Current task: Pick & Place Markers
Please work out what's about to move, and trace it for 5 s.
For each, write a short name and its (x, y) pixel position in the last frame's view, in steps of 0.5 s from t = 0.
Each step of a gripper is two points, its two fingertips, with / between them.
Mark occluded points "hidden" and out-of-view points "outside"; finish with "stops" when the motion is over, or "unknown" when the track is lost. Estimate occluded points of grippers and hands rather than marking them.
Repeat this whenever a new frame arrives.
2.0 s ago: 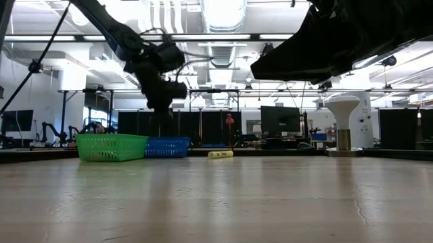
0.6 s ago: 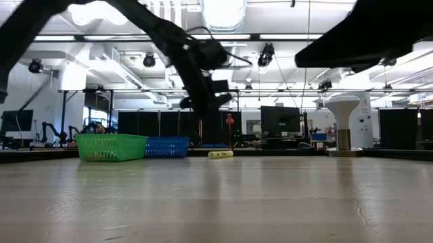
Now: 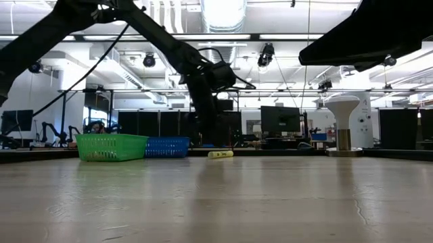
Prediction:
yellow marker: (221, 155) (221, 155) (218, 155) (197, 122) (153, 97) (119, 117) hidden hidden hidden hidden hidden
robot's left gripper: (214, 146)/(219, 147) (216, 149)/(220, 150) (209, 158)/(214, 159) (207, 120)/(209, 120) (137, 92)/(137, 94) (108, 120)/(108, 122) (105, 130)/(104, 133) (105, 125)/(103, 132) (128, 99)/(132, 99) (153, 66)/(153, 66) (140, 68)/(140, 68)
robot's right gripper: (300, 60)/(299, 62) (300, 60)/(299, 62) (300, 60)/(299, 62) (300, 60)/(299, 63) (300, 63)/(300, 65) (300, 63)/(299, 65) (300, 64)/(300, 66) (300, 64)/(300, 66) (297, 68)/(296, 70) (249, 25)/(249, 26) (272, 31)/(272, 31)

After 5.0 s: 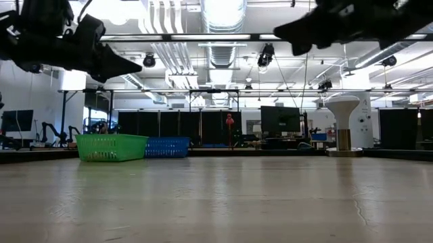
robot's left gripper: (140, 68)/(140, 68) (127, 67)/(127, 67) (116, 65)/(116, 65) (115, 74)/(115, 74) (117, 88)/(117, 88) stops
robot's right gripper: (272, 31)/(272, 31) (314, 36)/(314, 36) (334, 37)/(334, 37) (341, 37)/(340, 37) (326, 59)/(326, 59) (323, 69)/(323, 69) (325, 85)/(325, 85) (327, 92)/(327, 92) stops

